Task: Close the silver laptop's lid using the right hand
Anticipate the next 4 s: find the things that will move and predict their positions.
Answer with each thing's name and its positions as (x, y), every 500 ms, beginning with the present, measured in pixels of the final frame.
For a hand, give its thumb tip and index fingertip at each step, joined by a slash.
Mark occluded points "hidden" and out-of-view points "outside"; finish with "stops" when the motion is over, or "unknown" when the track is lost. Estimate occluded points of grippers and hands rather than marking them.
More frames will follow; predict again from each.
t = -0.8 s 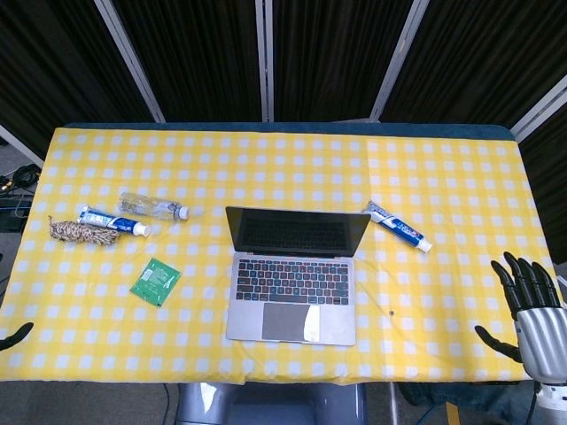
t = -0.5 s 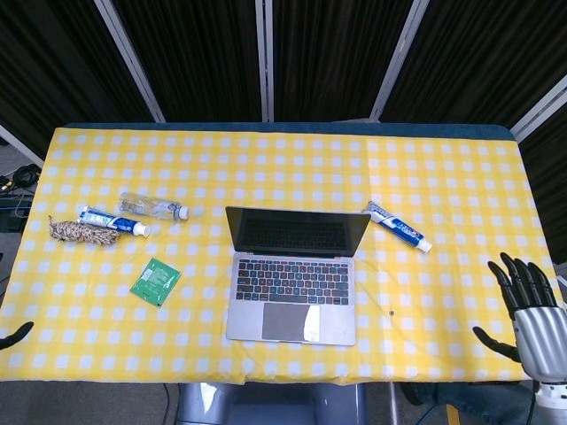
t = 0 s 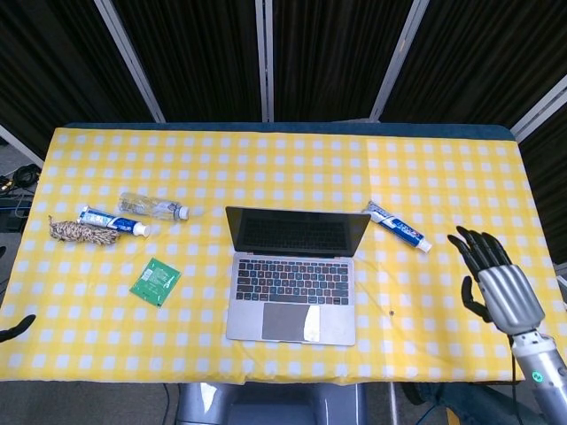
silver laptop: (294, 275) (294, 275) (294, 275) (293, 279) (292, 290) (291, 298) stops
left robot hand: (35, 316)/(4, 247) (42, 308)/(16, 241) (43, 307)/(18, 240) (44, 307)/(19, 239) (45, 308)/(21, 240) (47, 308)/(25, 242) (48, 309)/(27, 242) stops
right robot hand: (468, 277)/(448, 236) (398, 219)/(369, 187) (372, 219)/(344, 193) (355, 223)/(327, 204) (346, 245)/(317, 232) (336, 287)/(304, 275) (326, 328)/(299, 321) (328, 334)/(302, 328) (329, 339)/(304, 335)

